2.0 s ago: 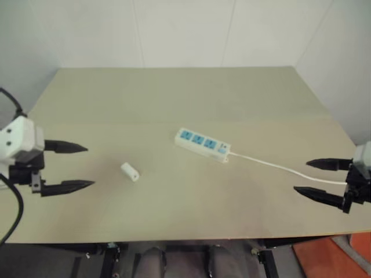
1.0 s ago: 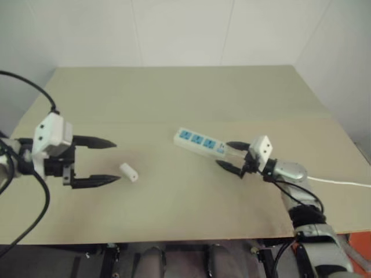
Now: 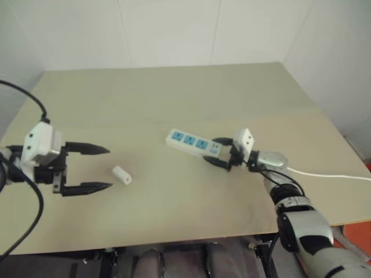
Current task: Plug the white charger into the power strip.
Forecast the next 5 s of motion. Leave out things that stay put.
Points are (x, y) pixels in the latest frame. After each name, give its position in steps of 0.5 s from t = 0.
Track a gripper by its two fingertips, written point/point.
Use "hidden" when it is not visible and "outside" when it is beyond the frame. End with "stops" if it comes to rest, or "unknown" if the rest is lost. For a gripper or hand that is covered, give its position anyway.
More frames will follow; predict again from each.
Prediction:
white power strip with blue sockets: (194, 145) (193, 148) (192, 161) (187, 183) (181, 186) (184, 184) (186, 182) (187, 181) (187, 181) (187, 181) (183, 179)
white charger: (122, 175) (122, 175) (122, 175) (123, 174) (125, 173) hidden hidden hidden hidden hidden (168, 145)
left gripper: (111, 151)/(113, 184) (109, 153)/(111, 186) (107, 148)/(108, 180) (110, 145)/(103, 175) (124, 155)/(100, 178) (133, 161)/(107, 182) (141, 167)/(115, 186) (149, 171)/(123, 186) (147, 170)/(126, 184) (141, 173)/(130, 180) (174, 141)/(170, 153)
right gripper: (212, 140)/(202, 157) (208, 144)/(199, 160) (207, 155)/(200, 173) (203, 170)/(200, 193) (197, 172)/(195, 196) (200, 171)/(196, 195) (202, 170)/(198, 193) (203, 170)/(198, 192) (203, 170)/(199, 192) (204, 169)/(199, 192) (199, 169)/(195, 191)

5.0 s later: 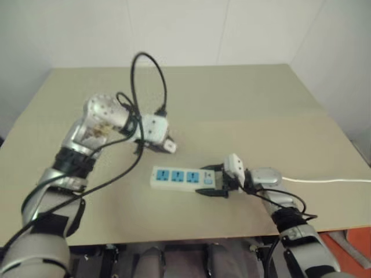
white power strip with blue sockets: (183, 179) (179, 180) stops
white charger: (168, 145) (190, 145) (195, 156) (188, 171) (192, 174) (191, 173) (189, 174) (183, 178) (183, 178) (185, 178) (187, 178)
left gripper: (174, 141)/(170, 153) (195, 138)/(198, 152) (201, 148)/(205, 159) (194, 165)/(197, 176) (198, 168)/(200, 178) (197, 166)/(200, 176) (195, 168)/(197, 178) (189, 171)/(191, 183) (189, 172)/(191, 183) (189, 171)/(191, 184) (186, 166)/(187, 192)
right gripper: (199, 169)/(195, 191) (195, 168)/(191, 191) stops

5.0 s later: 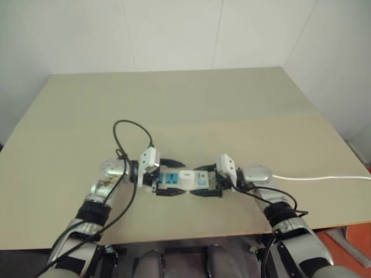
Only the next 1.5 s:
white power strip with blue sockets: (176, 181) (181, 177) (184, 175) (184, 175)
white charger: (187, 178) (191, 174) (194, 173) (195, 173)
left gripper: (186, 166)/(187, 192) (172, 157)/(172, 184) (152, 154)/(150, 181) (119, 163)/(117, 191)
right gripper: (193, 169)/(190, 192) (201, 164)/(198, 187) (225, 161)/(223, 183) (280, 158)/(272, 181)

